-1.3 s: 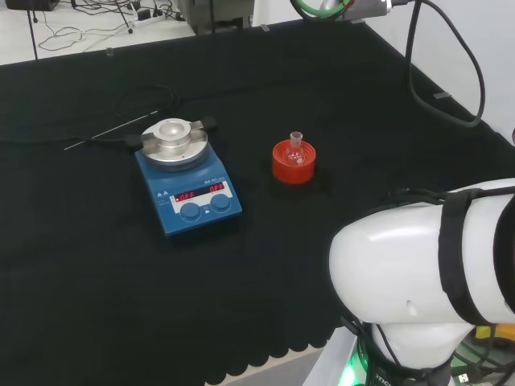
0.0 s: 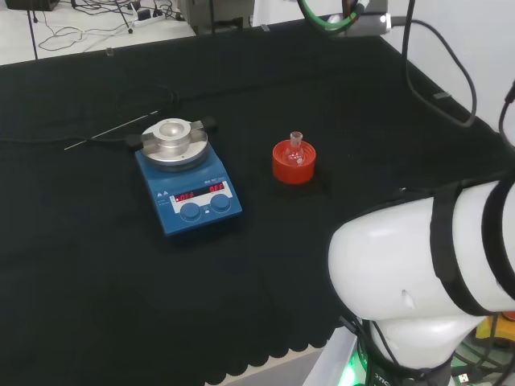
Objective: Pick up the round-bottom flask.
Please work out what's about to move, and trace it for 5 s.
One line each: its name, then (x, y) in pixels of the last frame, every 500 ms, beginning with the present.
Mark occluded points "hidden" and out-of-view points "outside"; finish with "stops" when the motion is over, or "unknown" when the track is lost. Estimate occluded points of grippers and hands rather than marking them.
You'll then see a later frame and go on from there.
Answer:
robot's hand: outside (302, 29) (303, 81) (297, 108) (290, 108) (297, 123) (299, 129) (301, 131) (301, 134) (301, 135) (298, 138)

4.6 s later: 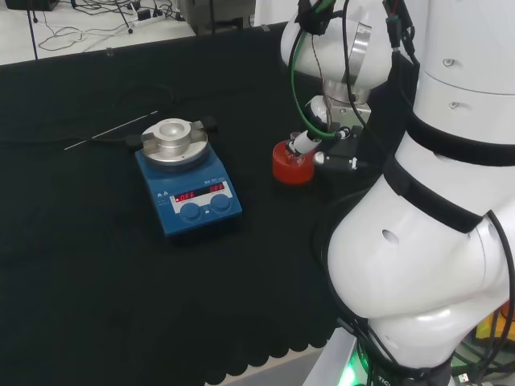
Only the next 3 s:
clear glass round-bottom flask: (295, 150) (295, 150) (295, 150) (295, 150) (295, 149) (296, 141) (294, 126)
robot's hand: (300, 135) (298, 138) (298, 140) (297, 141) (298, 140) (299, 135) (297, 116)

